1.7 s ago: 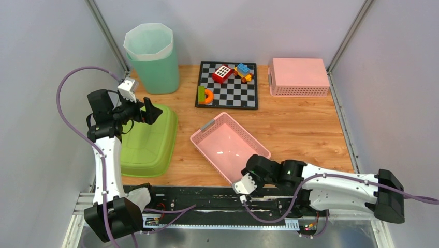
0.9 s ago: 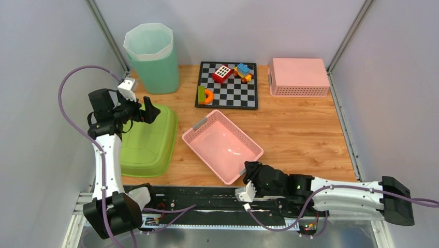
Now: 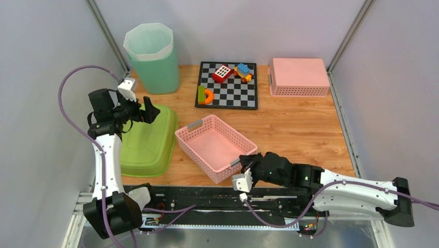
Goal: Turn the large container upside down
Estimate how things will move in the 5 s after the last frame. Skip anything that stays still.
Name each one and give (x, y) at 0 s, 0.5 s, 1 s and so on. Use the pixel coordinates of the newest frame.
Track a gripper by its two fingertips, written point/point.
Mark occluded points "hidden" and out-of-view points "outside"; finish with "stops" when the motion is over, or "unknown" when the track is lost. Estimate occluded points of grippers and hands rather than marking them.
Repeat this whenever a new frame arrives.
pink perforated basket with grey handles: (217, 148) (216, 148) (216, 145) (218, 130) (221, 129) (223, 128) (224, 128) (222, 129) (221, 130) (220, 131) (216, 133)
robot's right gripper: (240, 158)/(240, 157) (242, 154)/(242, 153) (243, 148)/(243, 147) (249, 132)/(249, 132) (254, 130)/(254, 129) (257, 129)/(257, 129) (257, 130)/(257, 130) (254, 131)/(254, 130) (254, 131)/(254, 130) (255, 131)/(255, 131) (249, 135)/(249, 135)

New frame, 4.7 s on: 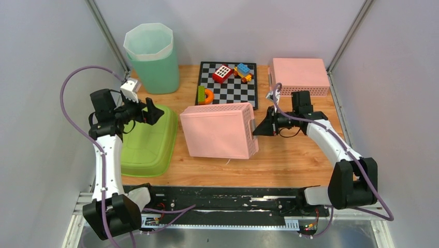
pink perforated basket with grey handles: (220, 131) (215, 135) (216, 138) (217, 137) (220, 136) (222, 135) (223, 137) (224, 135) (224, 135) (226, 135) (235, 134)
robot's left gripper: (147, 105)/(164, 111) (158, 107)/(173, 114) (172, 113)/(185, 122) (182, 118)/(192, 127) (188, 122)/(197, 131) (189, 125)/(198, 134) (191, 127)/(200, 135) (191, 128)/(201, 136) (189, 127)/(199, 136) (192, 131)/(202, 139) (206, 131)/(214, 142)
robot's right gripper: (253, 132)/(253, 132) (249, 137)/(249, 136) (249, 140)/(249, 140) (250, 141)/(250, 141) (254, 138)/(255, 138) (255, 139)/(256, 139) (257, 140)/(257, 140) (258, 137)/(259, 136) (259, 130)/(263, 128) (262, 127)/(266, 124) (265, 123)/(270, 119)

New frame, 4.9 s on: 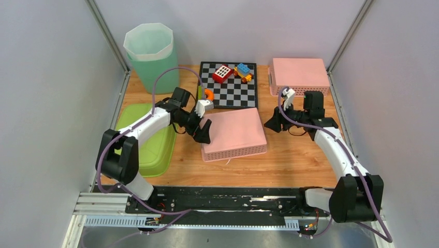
pink perforated basket with grey handles: (233, 134) (241, 134) (244, 134) (244, 134) (245, 135) (257, 137) (265, 139) (265, 139) (273, 142) (291, 143) (301, 143)
robot's left gripper: (202, 131)/(211, 142) (214, 135)/(220, 148) (183, 106)/(195, 118) (163, 109)/(179, 120) (162, 110)/(178, 121) stops
robot's right gripper: (265, 124)/(269, 120) (266, 124)/(271, 119) (260, 127)/(270, 117) (221, 132)/(227, 115) (214, 140)/(219, 126) (235, 155)/(237, 140) (247, 154)/(248, 136) (228, 149)/(227, 133) (241, 154)/(240, 140) (266, 159)/(261, 145) (285, 164)/(278, 150)

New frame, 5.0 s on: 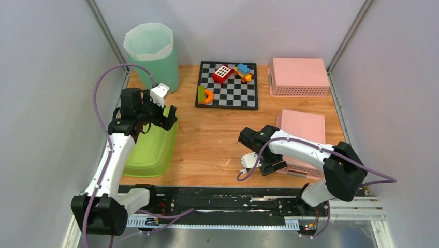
pink perforated basket with grey handles: (301, 143) (304, 143) (304, 143) (309, 142) (316, 140) (318, 138) stops
robot's left gripper: (160, 108)/(177, 118) (160, 108)/(177, 118) (160, 108)/(177, 118) (160, 108)/(177, 118) (160, 108)/(177, 118) (160, 108)/(177, 118) (160, 108)/(177, 118) (160, 107)/(177, 118) (150, 87)/(169, 99) (141, 36)/(163, 48) (153, 45)/(171, 55)
robot's right gripper: (285, 164)/(278, 150) (284, 157)/(279, 140) (274, 139)/(280, 123) (286, 144)/(293, 131) (294, 140)/(302, 129) (295, 133)/(304, 122) (290, 123)/(301, 113) (292, 119)/(303, 108) (284, 108)/(297, 95) (264, 137)/(271, 120) (261, 147)/(266, 131)

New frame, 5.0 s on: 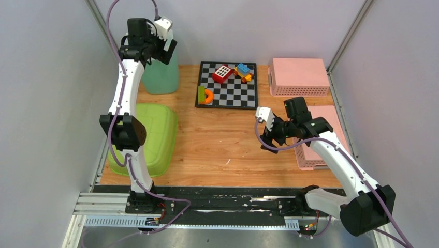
large teal bin: (153, 58) (153, 58) (153, 58) (151, 59) (150, 60) (149, 62) (149, 65) (153, 58) (173, 67) (202, 96) (229, 123)
robot's left gripper: (153, 45)/(171, 55) (155, 51)/(172, 61) (157, 53)/(169, 62) (161, 56)/(168, 62) (158, 64)/(169, 77) (157, 66)/(161, 71) (157, 66)/(162, 71) (164, 57)/(169, 63) (182, 62)/(187, 69) (214, 109)/(216, 119) (236, 129)/(236, 138)
robot's right gripper: (261, 147)/(266, 131) (260, 147)/(265, 131) (260, 147)/(265, 131) (260, 147)/(265, 131) (260, 147)/(265, 131) (260, 146)/(264, 130) (260, 146)/(265, 130) (261, 144)/(266, 128) (265, 137)/(274, 121) (284, 117)/(301, 105) (290, 116)/(308, 105)

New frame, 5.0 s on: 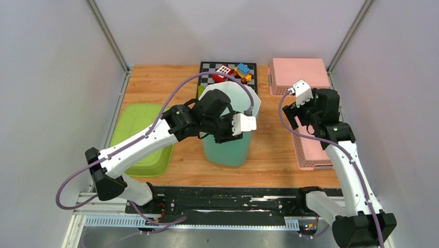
large teal bin: (229, 123) (225, 126) (224, 126) (224, 126) (224, 126) (224, 126) (224, 126) (224, 126) (233, 129) (247, 132) (248, 133)
robot's left gripper: (236, 129)/(236, 139) (241, 122)/(240, 147) (232, 93)/(238, 121) (136, 50)/(165, 64) (109, 111)/(133, 119) (114, 149)/(133, 163) (104, 158)/(128, 162) (111, 161)/(133, 162) (115, 153)/(137, 155) (113, 148)/(134, 150) (107, 159)/(130, 160)
robot's right gripper: (290, 116)/(308, 105) (291, 116)/(309, 105) (291, 116)/(309, 105) (290, 116)/(308, 105) (288, 118)/(305, 107) (286, 118)/(303, 107) (249, 86)/(262, 68) (188, 94)/(196, 75) (195, 105)/(203, 86) (210, 109)/(218, 89) (212, 105)/(221, 85)

